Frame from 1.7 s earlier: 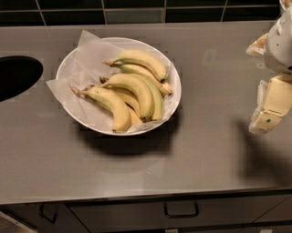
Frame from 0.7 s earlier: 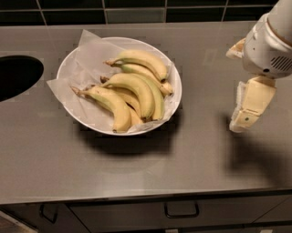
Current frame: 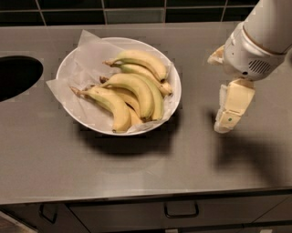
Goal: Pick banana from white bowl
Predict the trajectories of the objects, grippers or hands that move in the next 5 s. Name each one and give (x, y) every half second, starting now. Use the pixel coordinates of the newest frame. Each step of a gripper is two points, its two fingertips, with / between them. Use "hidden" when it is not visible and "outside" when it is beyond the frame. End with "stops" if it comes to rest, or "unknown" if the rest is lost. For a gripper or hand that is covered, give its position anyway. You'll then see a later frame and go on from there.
robot gripper: (219, 130)/(209, 61) (201, 130)/(193, 58) (189, 131)/(180, 55) (177, 133)/(170, 56) (161, 134)/(162, 64) (150, 136)/(156, 71) (143, 136)/(152, 74) (137, 135)/(150, 76) (131, 134)/(147, 78) (127, 132)/(146, 79) (125, 127)/(146, 79)

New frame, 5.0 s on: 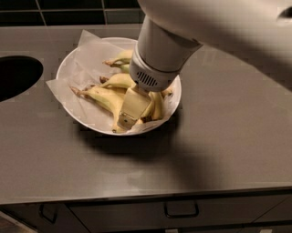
robot gripper: (125, 127)/(146, 79) (127, 122)/(145, 81) (129, 116)/(145, 82) (129, 112)/(145, 81) (130, 109)/(145, 82) (132, 107)/(146, 83) (132, 107)/(145, 83) (133, 105)/(145, 84) (134, 103)/(144, 85) (135, 101)/(145, 85) (137, 101)/(146, 86)

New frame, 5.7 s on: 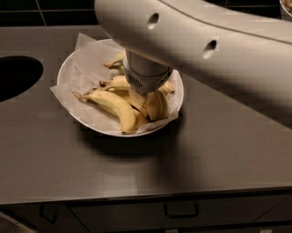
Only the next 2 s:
yellow banana: (140, 91) (140, 91) (136, 86) (130, 77) (123, 71)
robot gripper: (140, 100)/(149, 87) (141, 99)/(149, 87) (137, 94)/(146, 81) (131, 85)/(140, 72) (125, 76)/(134, 63)

